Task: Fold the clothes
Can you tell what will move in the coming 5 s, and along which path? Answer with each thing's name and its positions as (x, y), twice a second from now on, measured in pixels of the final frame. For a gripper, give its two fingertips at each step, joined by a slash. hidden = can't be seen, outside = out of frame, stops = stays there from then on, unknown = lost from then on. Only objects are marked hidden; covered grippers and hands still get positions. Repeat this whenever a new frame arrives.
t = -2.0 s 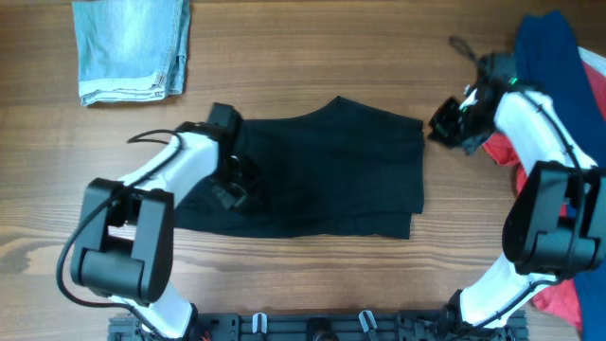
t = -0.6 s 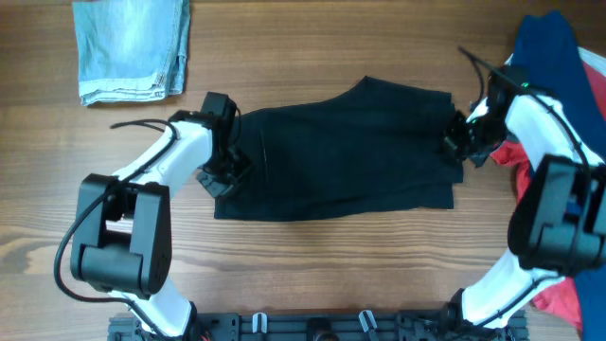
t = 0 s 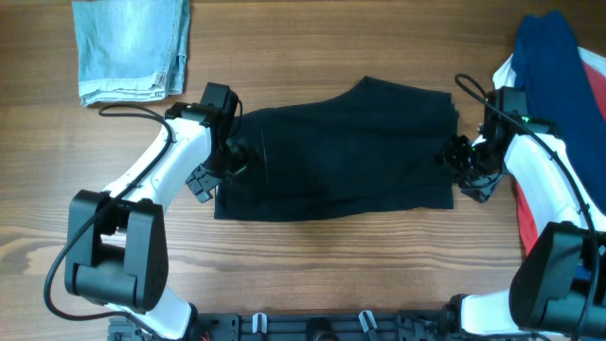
black shorts: (341, 158) (341, 158) (341, 158) (341, 158) (341, 158) (341, 159) (336, 164) (325, 173) (325, 177) (334, 178) (342, 178)
robot's left gripper: (211, 190)/(249, 166) (207, 190)/(246, 166) (207, 190)/(246, 166) (175, 197)/(213, 171) (211, 221)/(247, 201) (234, 197)/(251, 191) (227, 201)/(227, 201) (177, 209)/(210, 193) (243, 193)/(243, 193) (200, 200)/(203, 199) (237, 156)/(239, 155)
robot's right gripper: (436, 165)/(463, 189) (446, 169)/(460, 177) (461, 180)/(462, 180) (469, 197)/(476, 202) (454, 179)/(483, 199) (452, 177)/(480, 196) (453, 179)/(477, 195) (434, 165)/(443, 170) (382, 195)/(382, 196) (412, 197)/(412, 197) (434, 144)/(437, 146)

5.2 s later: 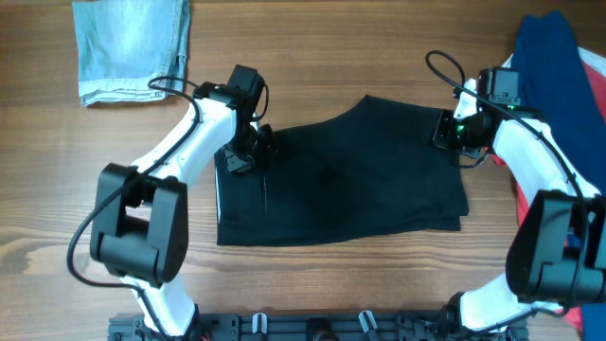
black shorts: (346, 178) (333, 169) (319, 164) (307, 164) (307, 164) (307, 164) (308, 162) (294, 155) (284, 150) (293, 152) (278, 146)
robot's left gripper: (268, 164)/(268, 164) (244, 158)/(248, 157) (176, 154)/(214, 131) (139, 161)/(172, 137) (139, 175)/(165, 147) (166, 185)/(189, 159) (209, 176)/(209, 176) (135, 123)/(135, 123) (260, 119)/(260, 119) (218, 126)/(218, 126) (192, 92)/(192, 92)
robot's right gripper: (431, 138)/(431, 139) (431, 143)/(432, 143) (444, 104)/(475, 118) (423, 114)/(456, 128) (420, 113)/(452, 128) (419, 113)/(452, 129) (418, 114)/(451, 130) (416, 112)/(453, 129) (416, 111)/(454, 127) (401, 132)/(406, 133) (398, 132)/(406, 135)

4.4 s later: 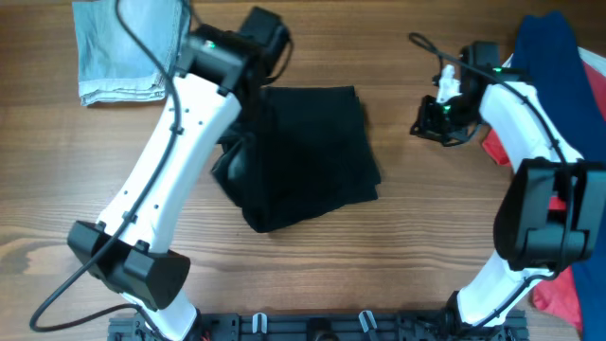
black shorts: (295, 153) (281, 147) (270, 142) (269, 140) (268, 140) (270, 142) (270, 142) (270, 142) (276, 137) (284, 134) (294, 140)
robot's left gripper: (245, 127)/(245, 127) (171, 91)/(171, 91) (276, 98)/(276, 98) (302, 126)/(302, 126) (286, 116)/(325, 118) (149, 111)/(199, 89) (153, 123)/(200, 102) (154, 119)/(201, 99) (154, 119)/(201, 98) (154, 119)/(201, 98) (213, 165)/(251, 147)
robot's right gripper: (412, 132)/(416, 133) (398, 132)/(405, 134) (398, 133)/(406, 135) (398, 136)/(406, 138) (398, 135)/(406, 138) (285, 119)/(286, 119) (305, 138)/(308, 139) (241, 111)/(252, 119) (296, 66)/(317, 75) (303, 170)/(315, 174) (350, 97)/(398, 103)

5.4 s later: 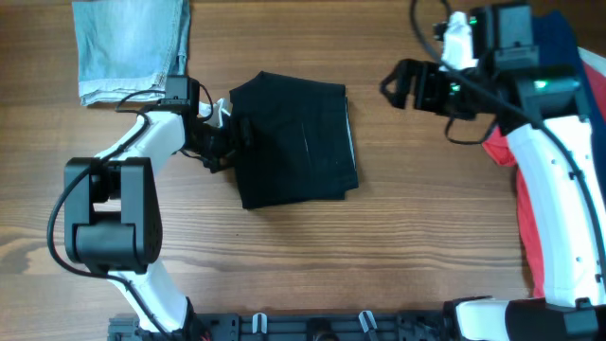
black shorts: (294, 140) (283, 102) (196, 36) (147, 30) (141, 38) (141, 41) (143, 42) (144, 43) (142, 40) (140, 37) (139, 35)
robot's left gripper: (242, 156)/(268, 140) (254, 90)/(254, 90) (169, 1)/(170, 1) (54, 17)/(83, 4) (64, 51)/(99, 26) (113, 74)/(113, 74) (108, 33)/(107, 8) (66, 56)/(60, 22) (78, 37)/(73, 8) (57, 19)/outside outside
robot's right gripper: (387, 87)/(433, 97) (420, 103)/(469, 113) (424, 129)/(473, 140) (424, 134)/(473, 147) (424, 138)/(474, 151) (424, 138)/(473, 151) (422, 139)/(471, 150) (422, 139)/(471, 150) (422, 139)/(471, 150) (422, 141)/(471, 154) (421, 144)/(470, 157)

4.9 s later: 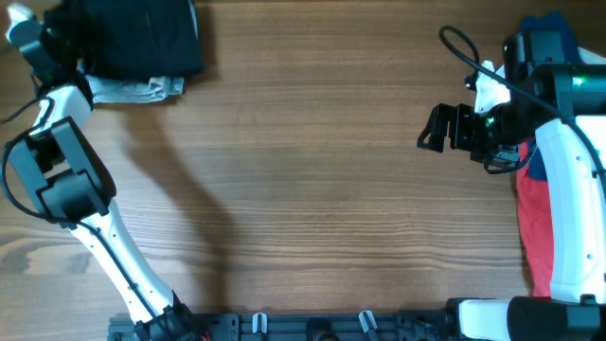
robot's left gripper: outside (45, 44)/(50, 6) outside (89, 3)/(90, 3) (152, 13)/(154, 13) outside outside (92, 107)/(162, 106) (124, 331)/outside stops
robot's right gripper: (421, 144)/(470, 156) (421, 148)/(470, 160) (420, 148)/(469, 159) (420, 151)/(469, 161) (420, 151)/(469, 161) (420, 152)/(469, 163) (419, 145)/(468, 156) (460, 265)/(521, 254) (492, 295)/(545, 298) (493, 294)/(546, 298) (483, 217)/(537, 224)

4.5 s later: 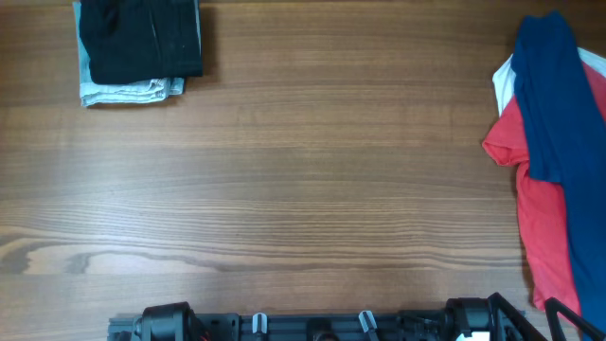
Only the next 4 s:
robot's left gripper: (124, 330)/outside (124, 329)/outside (124, 329)/outside (124, 329)/outside (124, 329)/outside (103, 218)/(160, 216) (143, 176)/(186, 168) (154, 181)/(203, 178) (155, 181)/(204, 179)
robot's right gripper: (493, 294)/(546, 298) (483, 217)/(537, 224) (425, 178)/(474, 168) (431, 175)/(479, 173) stops

